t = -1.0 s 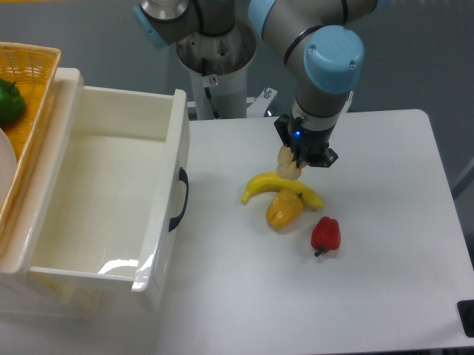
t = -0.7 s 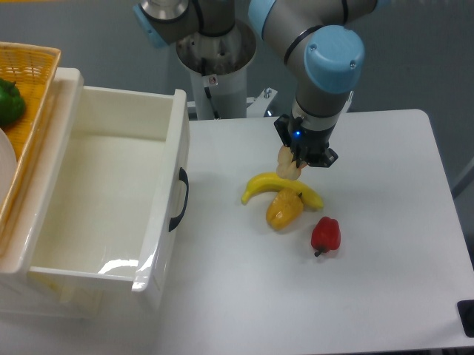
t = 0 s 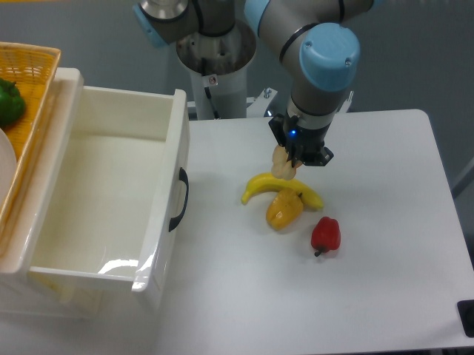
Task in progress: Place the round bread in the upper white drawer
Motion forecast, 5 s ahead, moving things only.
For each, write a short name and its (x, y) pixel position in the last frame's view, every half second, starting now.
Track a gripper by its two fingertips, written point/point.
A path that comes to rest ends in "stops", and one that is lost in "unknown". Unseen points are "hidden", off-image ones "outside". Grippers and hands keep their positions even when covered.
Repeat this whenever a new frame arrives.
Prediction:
round bread: (285, 163) (270, 165) (261, 168) (250, 157) (220, 143) (176, 141) (138, 147) (110, 156) (111, 163) (120, 167) (125, 186)
gripper: (292, 162)/(291, 162) (278, 164)/(278, 163) (269, 167)/(268, 166) (264, 157)/(263, 157) (237, 135)/(236, 135) (187, 136)/(186, 135) (155, 142)/(154, 142) (120, 156)/(117, 154) (129, 168)/(86, 143) (130, 167)/(83, 139) (128, 167)/(82, 139)

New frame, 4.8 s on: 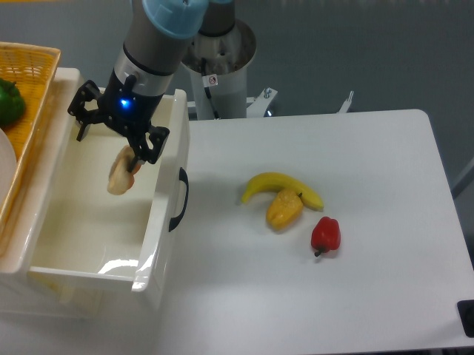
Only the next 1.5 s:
round bread: (123, 169) (128, 206) (120, 216) (120, 216)
gripper: (129, 166)/(82, 138) (128, 167)/(82, 139) (127, 167)/(80, 139) (178, 174)/(129, 152)

